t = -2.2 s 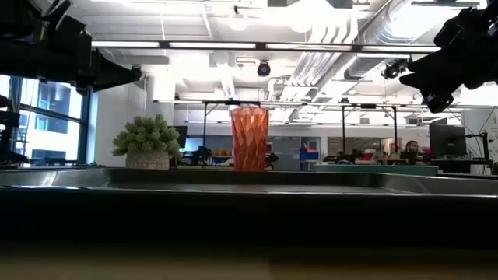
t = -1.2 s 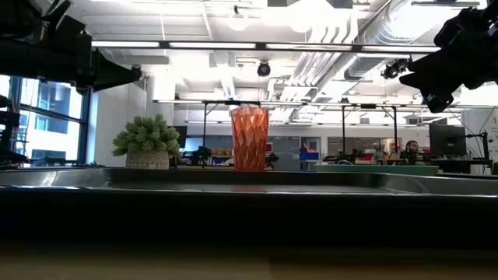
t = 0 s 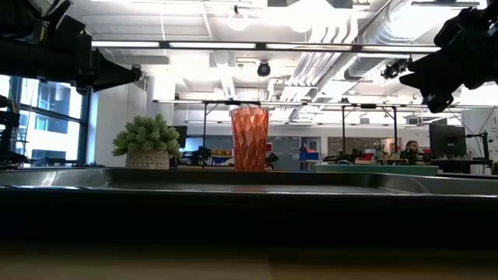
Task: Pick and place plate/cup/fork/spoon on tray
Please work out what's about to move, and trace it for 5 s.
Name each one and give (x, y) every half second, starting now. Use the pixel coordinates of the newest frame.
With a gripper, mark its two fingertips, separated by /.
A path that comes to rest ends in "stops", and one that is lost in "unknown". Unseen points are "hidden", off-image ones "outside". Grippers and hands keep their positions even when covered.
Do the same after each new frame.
robot's left gripper: (135, 79)/(137, 76) (135, 79)/(137, 76) (135, 79)/(137, 76) (135, 79)/(137, 76) (135, 78)/(137, 73) (135, 68)/(136, 60) stops
robot's right gripper: (408, 70)/(401, 81) (408, 70)/(401, 81) (408, 70)/(401, 81) (406, 71)/(400, 81) (394, 62)/(391, 74) outside/(403, 7) outside (394, 6)/(402, 16) (394, 64)/(405, 70) (360, 89)/(371, 95) (353, 121)/(364, 124)

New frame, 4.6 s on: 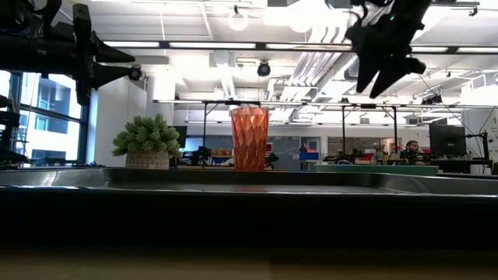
teal plate: (377, 170) (377, 170) (377, 170) (377, 170) (382, 170) (389, 164) (372, 144) (347, 107) (320, 78) (286, 50) (262, 35)
robot's left gripper: (134, 70)/(136, 60) (134, 70)/(136, 60) (134, 70)/(136, 61) (134, 70)/(136, 61) (134, 71)/(136, 62) (134, 76)/(136, 67) (135, 77)/(136, 68) (135, 81)/(137, 73) stops
robot's right gripper: (358, 96)/(369, 101) (350, 126)/(361, 129) (349, 156)/(359, 157) (352, 177)/(361, 176) (358, 178)/(358, 177) (347, 160)/(347, 160) (326, 128)/(326, 128) (312, 85)/(312, 85) (301, 62)/(301, 62) (293, 28)/(293, 28) outside

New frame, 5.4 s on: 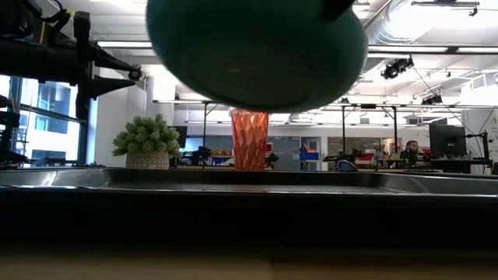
teal plate: (257, 41) (258, 86) (259, 131) (246, 139) (240, 155) (237, 171) stops
robot's left gripper: (136, 82)/(137, 71) (137, 81)/(138, 69) (137, 81)/(138, 69) (137, 81)/(138, 69) (137, 80)/(138, 69) (135, 61)/(134, 48) (112, 39)/(112, 26) (100, 38)/(103, 25) (75, 73)/(82, 64) (81, 87)/(91, 79) (78, 98)/(89, 91)
robot's right gripper: (326, 25)/(326, 25) (312, 79)/(312, 79) (314, 123)/(314, 123) (304, 141)/(304, 141) (308, 140)/(297, 141) (291, 126)/(288, 127) (259, 66)/(265, 70) outside outside (329, 20)/(335, 24) (343, 33)/(348, 35)

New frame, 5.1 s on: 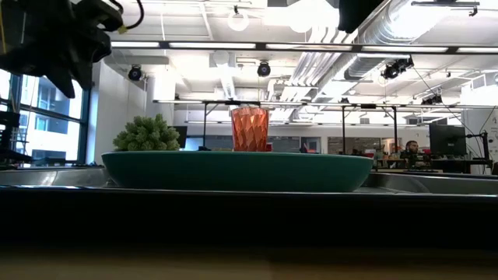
robot's left gripper: (73, 98)/(85, 91) (29, 99)/(44, 93) outside outside outside outside outside outside outside outside outside

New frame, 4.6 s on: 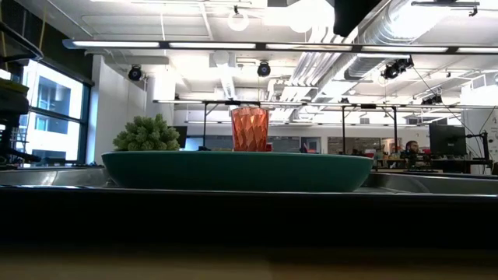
wooden-handled fork: hidden hidden (11, 147) (34, 118) (56, 90) (60, 104) (60, 130) (55, 153) (46, 171) (48, 181) (53, 184)
robot's left gripper: outside outside outside (66, 117)/(70, 114) (90, 110)/(94, 107) (96, 96)/(101, 92) (92, 142)/(98, 140) (74, 167)/(80, 164) (64, 183)/(71, 181) (58, 185)/(70, 181) (56, 183)/(68, 180)
robot's right gripper: (338, 36)/(343, 38) (335, 35)/(341, 38) (329, 33)/(334, 35) (327, 32)/(333, 35) (328, 33)/(333, 35) (327, 32)/(333, 35) (328, 33)/(333, 35) stops

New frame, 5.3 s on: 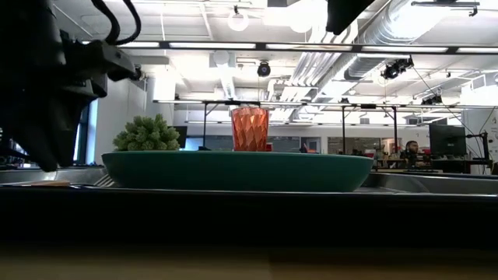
orange faceted cup: (250, 141) (250, 141) (250, 141) (250, 141) (250, 141) (250, 141) (250, 141) (250, 141) (252, 140) (257, 126) (262, 93)
robot's left gripper: (56, 168)/(67, 164) (94, 108)/(101, 102) (125, 50)/(127, 42) (135, 39)/(135, 32) (147, 51)/(149, 48) (151, 56)/(154, 54) (147, 62)/(151, 60) stops
robot's right gripper: (331, 34)/(336, 36) (326, 31)/(331, 34) (290, 18)/(300, 26) (276, 42)/(288, 49) (264, 56)/(272, 61) (266, 77)/(273, 82) (259, 95)/(267, 100) (257, 114)/(265, 118) (262, 123)/(265, 124) (266, 118)/(266, 118) (277, 75)/(277, 75)

